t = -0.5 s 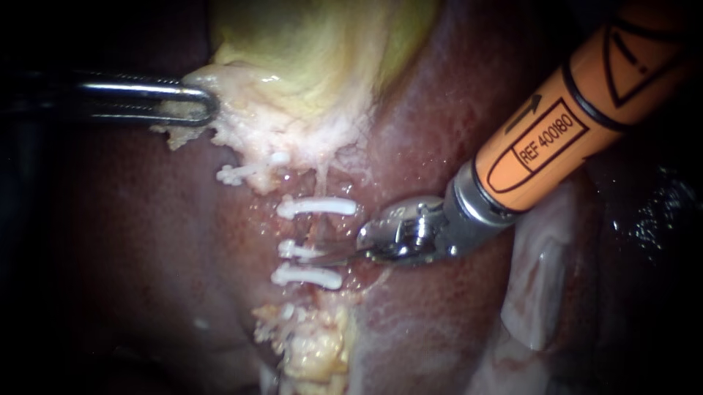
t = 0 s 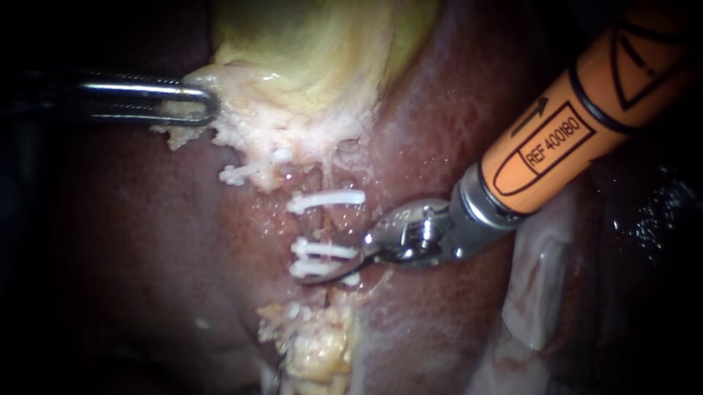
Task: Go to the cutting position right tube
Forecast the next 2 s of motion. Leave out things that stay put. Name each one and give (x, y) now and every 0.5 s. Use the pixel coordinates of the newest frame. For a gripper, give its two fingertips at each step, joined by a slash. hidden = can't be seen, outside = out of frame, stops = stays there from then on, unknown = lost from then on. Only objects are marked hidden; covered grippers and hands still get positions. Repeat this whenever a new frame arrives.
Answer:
right gripper: (300, 282)/(314, 240) (309, 269)/(323, 223) (315, 259)/(331, 216) (277, 261)/(282, 216) (258, 262)/(265, 217)

